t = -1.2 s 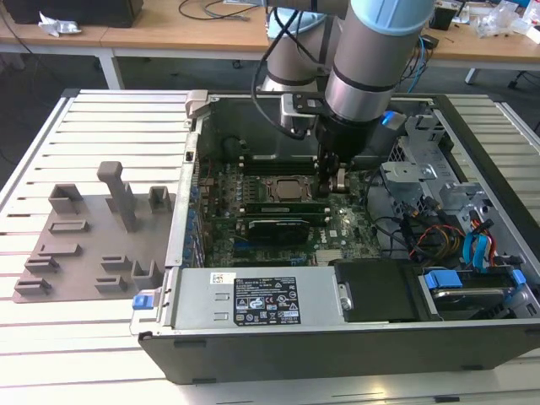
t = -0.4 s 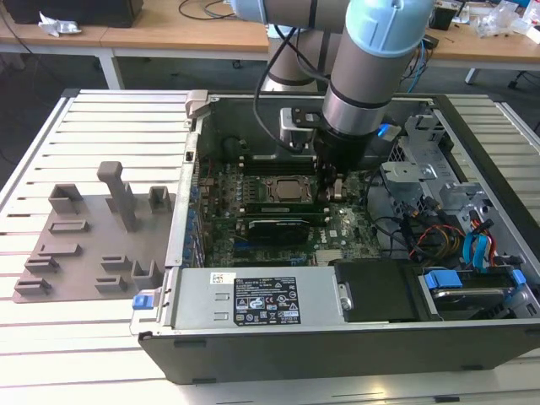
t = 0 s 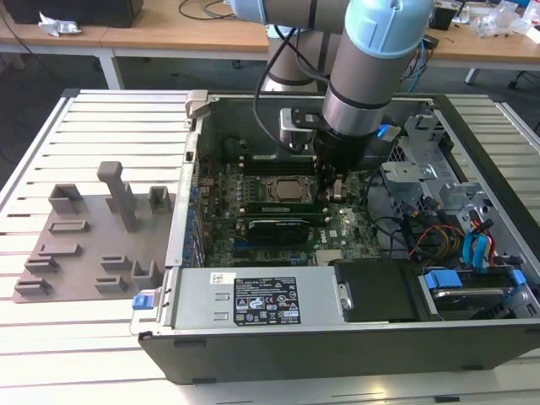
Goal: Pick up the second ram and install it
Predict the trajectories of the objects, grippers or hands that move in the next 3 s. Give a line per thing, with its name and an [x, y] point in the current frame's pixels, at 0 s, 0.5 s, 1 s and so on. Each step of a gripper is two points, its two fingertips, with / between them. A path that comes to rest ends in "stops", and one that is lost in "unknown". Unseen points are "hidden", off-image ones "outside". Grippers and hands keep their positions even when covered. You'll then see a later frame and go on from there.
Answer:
gripper: [318, 202]/[318, 202] [306, 200]/[307, 200] [286, 201]/[286, 201] [267, 203]/[267, 203] [264, 202]/[264, 202] [277, 199]/[277, 199] [282, 184]/[282, 184]

